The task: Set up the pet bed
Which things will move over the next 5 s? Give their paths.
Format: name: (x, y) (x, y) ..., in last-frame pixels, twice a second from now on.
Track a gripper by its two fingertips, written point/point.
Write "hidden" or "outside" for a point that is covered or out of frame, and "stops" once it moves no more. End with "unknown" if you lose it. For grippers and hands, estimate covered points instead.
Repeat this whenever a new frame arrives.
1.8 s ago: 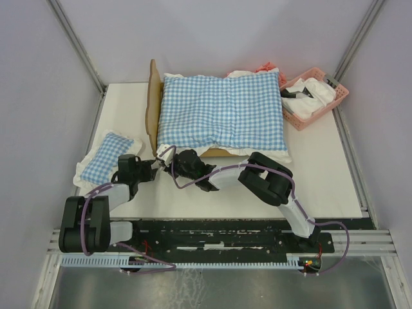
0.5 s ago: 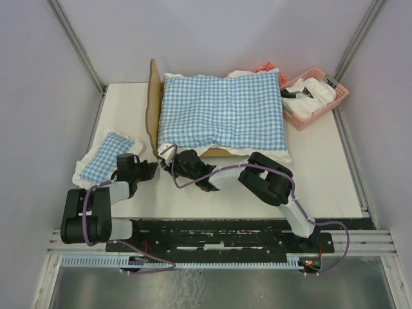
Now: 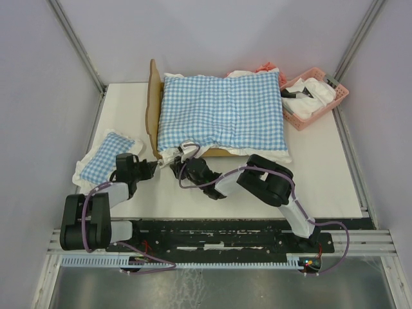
robot's left gripper: (157, 162)/(157, 162) (156, 160)/(156, 160) (154, 158)/(154, 158) (154, 158)/(154, 158) (150, 153)/(150, 153) (146, 153)/(146, 151) (151, 164)/(149, 157) (155, 170)/(152, 159) (158, 167)/(156, 160) (155, 161)/(155, 161) (150, 156)/(150, 156)
robot's right gripper: (170, 165)/(174, 163) (164, 164)/(168, 164) (158, 165)/(162, 164) (161, 163)/(161, 163) (163, 165)/(163, 165) stops

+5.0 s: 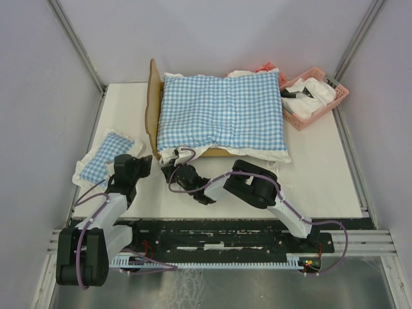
robot's left gripper: (150, 156)/(150, 156) (149, 151)/(149, 151) (143, 142)/(143, 142) (140, 143)/(140, 143) (139, 146)/(139, 146) (136, 147)/(136, 147) (134, 151)/(135, 150) (135, 158)/(141, 152) (158, 161)/(164, 158) (164, 160)/(164, 160) (160, 159)/(160, 159)
robot's right gripper: (163, 167)/(163, 167) (165, 168)/(165, 168) (174, 160)/(174, 160) (175, 160)/(175, 160) (176, 157)/(176, 157) (177, 157)/(177, 157) (179, 159)/(181, 158) (193, 165)/(202, 160) (212, 161)/(223, 154) (223, 160)/(234, 153) (228, 156)/(234, 150)

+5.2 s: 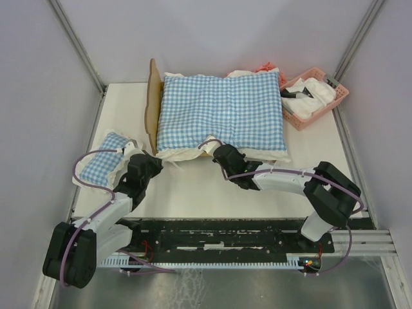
large blue gingham mattress: (222, 115) (222, 115) (221, 116) (221, 116) (220, 116) (220, 117) (220, 119) (220, 119) (216, 120) (207, 122) (200, 124)
wooden pet bed frame with headboard: (212, 115) (212, 115) (212, 115) (212, 115) (211, 115) (210, 115) (210, 115) (210, 115) (207, 115) (198, 116) (191, 118)
robot's left gripper: (159, 159)/(159, 159) (155, 160)/(155, 160) (154, 158)/(154, 158) (154, 159)/(154, 159) (152, 159)/(152, 159) (151, 159)/(151, 159) (141, 158)/(147, 152) (146, 140)/(155, 136) (165, 133)/(174, 130) (163, 116)/(172, 114) (213, 155)/(225, 160)
robot's right gripper: (232, 151)/(232, 151) (236, 145)/(236, 145) (233, 153)/(236, 149) (230, 153)/(230, 153) (233, 152)/(233, 152) (235, 145)/(235, 145) (239, 158)/(250, 150) (273, 129)/(291, 127) (285, 138)/(299, 139) (257, 156)/(270, 156) (255, 159)/(268, 157)

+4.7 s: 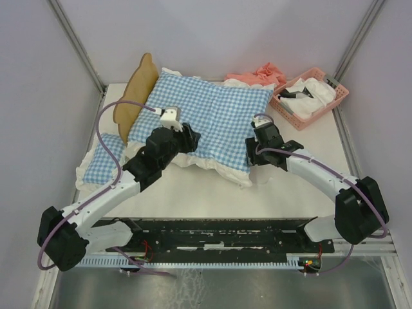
robot's left gripper: (189, 133)/(199, 134) (229, 171)/(242, 178) (244, 173)/(247, 175) (231, 154)/(231, 154) (219, 135)/(219, 135) (232, 163)/(243, 171) (240, 173)/(251, 179) (230, 151)/(230, 151) (226, 142)/(226, 142) (224, 141)/(224, 141) (218, 139)/(218, 139)
robot's right gripper: (248, 161)/(261, 159) (267, 154)/(283, 153) (274, 157)/(291, 157) (261, 164)/(274, 162) (240, 169)/(245, 165) (259, 148)/(276, 145) (261, 148)/(279, 148) (248, 169)/(260, 165) (235, 169)/(241, 163) (236, 166)/(236, 166) (236, 161)/(237, 159)

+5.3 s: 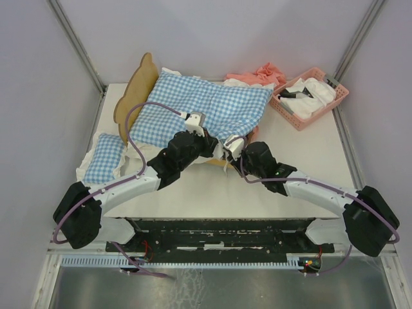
robot's right gripper: (231, 163)/(234, 159) (232, 161)/(232, 161) (233, 148)/(233, 148) (230, 143)/(230, 143) (229, 151)/(229, 151) (234, 157)/(240, 154) (242, 164)/(252, 164) (240, 152)/(244, 152) (240, 158)/(248, 156) (227, 171)/(234, 167) (226, 162)/(234, 160)

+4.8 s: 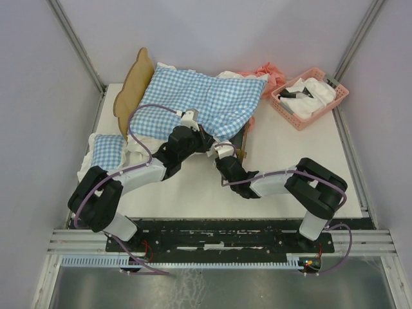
robot's left gripper: (214, 137)/(214, 137) (214, 137)/(214, 137) (215, 137)/(215, 137) (220, 136)/(220, 136) (219, 138)/(222, 139) (203, 143)/(210, 145) (205, 170)/(211, 173) (211, 165)/(217, 167) (219, 185)/(221, 186) (222, 168)/(228, 168) (226, 171)/(233, 170)
robot's right gripper: (225, 166)/(232, 162) (225, 160)/(233, 159) (233, 163)/(233, 163) (241, 170)/(241, 170) (231, 178)/(231, 178) (233, 178)/(233, 178) (235, 177)/(235, 177) (235, 178)/(235, 178) (232, 177)/(232, 177) stops

